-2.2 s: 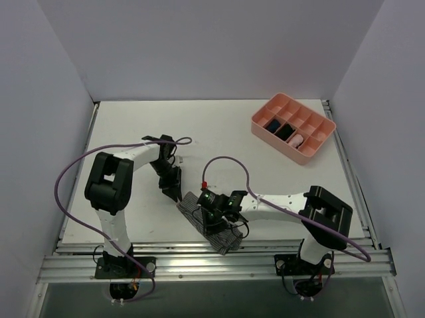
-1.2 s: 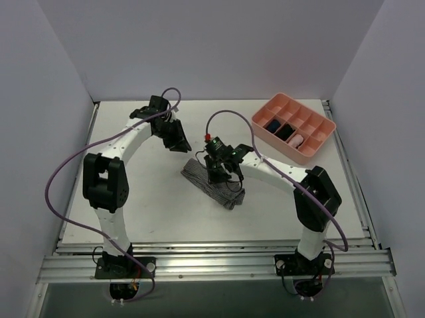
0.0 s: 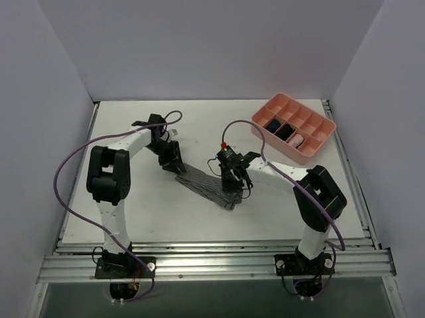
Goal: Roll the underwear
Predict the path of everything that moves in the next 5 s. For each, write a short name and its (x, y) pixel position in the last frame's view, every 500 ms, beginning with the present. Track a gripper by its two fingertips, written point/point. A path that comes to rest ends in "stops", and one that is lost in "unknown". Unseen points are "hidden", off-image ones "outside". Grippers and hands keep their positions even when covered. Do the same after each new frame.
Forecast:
grey striped underwear: (210, 186) (210, 187) (209, 189) (209, 190) (209, 193) (204, 198) (202, 199) (204, 196) (207, 191) (209, 187) (210, 188)
robot's left gripper: (180, 173)/(186, 171) (175, 174)/(182, 172) (166, 184)/(174, 182) (176, 174)/(186, 170) (180, 182)/(180, 182) (170, 192)/(171, 192) (159, 172)/(169, 167) (166, 187)/(174, 183) (166, 208)/(175, 204) (182, 196)/(190, 191) (194, 209)/(201, 205)
robot's right gripper: (225, 191)/(226, 190) (208, 187)/(210, 187) (208, 202)/(209, 202) (208, 184)/(210, 184) (211, 200)/(213, 200) (221, 201)/(224, 200) (215, 196)/(218, 195) (214, 220)/(217, 219) (231, 183)/(234, 183) (219, 170)/(225, 170) (222, 181)/(223, 181)

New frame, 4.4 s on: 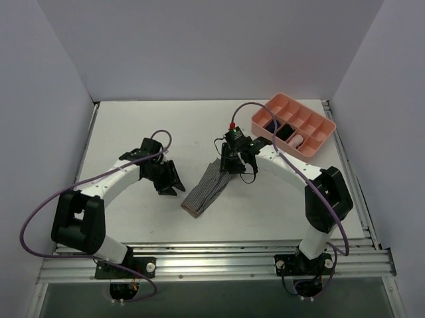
grey striped underwear: (209, 187) (210, 188) (211, 188) (216, 187) (218, 189) (220, 190) (219, 191) (217, 190) (216, 187) stops
robot's left gripper: (177, 194)/(185, 190) (192, 209)/(200, 205) (195, 202)/(203, 198) (198, 207)/(206, 202) (207, 213)/(215, 209) (209, 213)/(217, 209) (209, 213)/(217, 210) (212, 215)/(221, 211) (200, 199)/(212, 194) (188, 208)/(199, 203) (187, 210)/(198, 205)
robot's right gripper: (222, 172)/(227, 172) (222, 181)/(223, 181) (226, 179)/(227, 179) (217, 170)/(219, 170) (224, 179)/(225, 180) (219, 161)/(220, 161) (212, 168)/(213, 168) (207, 166)/(208, 166) (212, 161)/(213, 162) (220, 174)/(222, 174) (213, 171)/(227, 173)

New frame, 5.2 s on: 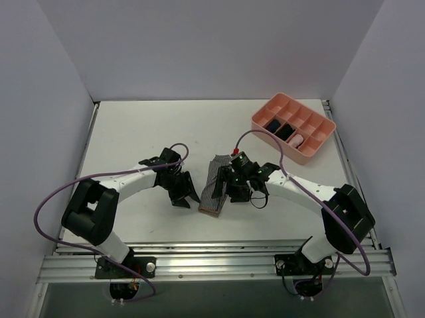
grey striped underwear: (216, 185) (218, 184) (219, 184) (219, 184) (219, 184) (219, 183) (215, 183) (211, 182) (208, 182) (206, 185) (204, 189)
robot's left gripper: (190, 207)/(200, 201) (187, 210)/(196, 203) (196, 213)/(203, 204) (198, 207)/(207, 198) (203, 212)/(210, 205) (206, 210)/(207, 210) (199, 208)/(200, 207) (196, 207)/(197, 206) (193, 205)/(194, 204) (171, 196)/(177, 187) (168, 210)/(175, 201)
robot's right gripper: (214, 198)/(228, 200) (211, 211)/(221, 215) (217, 212)/(219, 213) (218, 212)/(219, 213) (218, 212)/(219, 213) (213, 207)/(221, 208) (210, 211)/(220, 204) (197, 216)/(204, 205) (196, 207)/(197, 205) (190, 209)/(191, 208) (186, 207)/(187, 206)

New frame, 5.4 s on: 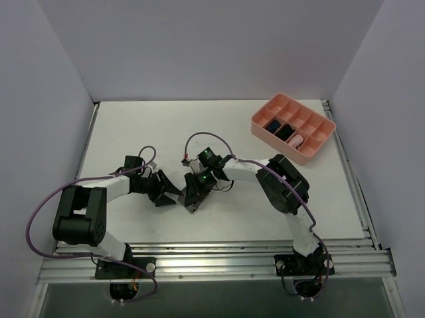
robot's left gripper: (175, 202)/(182, 193) (179, 203)/(186, 194) (178, 200)/(184, 192) (181, 200)/(188, 191) (185, 196)/(188, 193) (188, 195)/(190, 192) (183, 200)/(188, 194) stops
robot's right gripper: (187, 205)/(188, 205) (189, 203)/(190, 203) (190, 203)/(191, 203) (191, 201)/(192, 202) (191, 199)/(192, 200) (193, 196)/(196, 196) (192, 202)/(192, 202) stops

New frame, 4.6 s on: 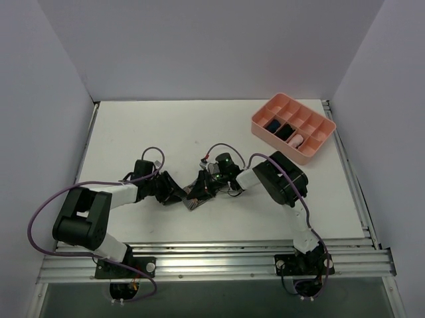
grey striped underwear: (204, 191) (204, 192) (205, 193) (202, 197) (200, 198) (202, 197) (203, 197) (203, 198) (206, 194) (206, 196) (204, 200)
robot's left gripper: (181, 200)/(187, 194) (184, 199)/(187, 195) (185, 199)/(185, 198) (180, 203)/(181, 203) (179, 208)/(179, 207) (179, 210)/(179, 209) (178, 210)/(179, 210) (178, 211)/(178, 211) (177, 211)/(178, 209) (169, 201)/(177, 194) (176, 205)/(185, 198)
robot's right gripper: (190, 202)/(191, 202) (190, 203)/(191, 203) (188, 198)/(192, 198) (179, 204)/(185, 201) (177, 210)/(183, 205) (175, 217)/(180, 211) (178, 217)/(183, 212) (179, 218)/(184, 212) (183, 216)/(184, 215) (189, 211)/(190, 211) (192, 216)/(192, 216)

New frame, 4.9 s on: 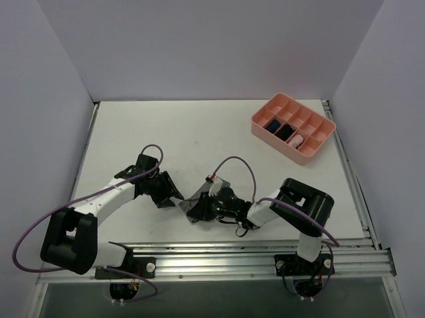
grey striped underwear: (204, 200) (205, 201) (210, 202) (211, 205) (211, 207) (211, 208) (205, 209) (197, 206) stops
robot's left gripper: (175, 205)/(184, 198) (185, 211)/(191, 206) (190, 210)/(193, 209) (188, 214)/(191, 212) (187, 216)/(190, 214) (183, 218)/(187, 216) (173, 205)/(182, 200) (176, 214)/(186, 209) (174, 215)/(184, 210) (171, 217)/(181, 211) (180, 212)/(181, 212)
robot's right gripper: (192, 216)/(192, 215) (192, 216)/(192, 216) (195, 216)/(201, 213) (185, 219)/(192, 214) (184, 223)/(191, 218) (188, 223)/(189, 222) (196, 223)/(197, 222) (188, 221)/(189, 221) (186, 221)/(187, 221) (185, 221)/(185, 221) (187, 217)/(191, 216)

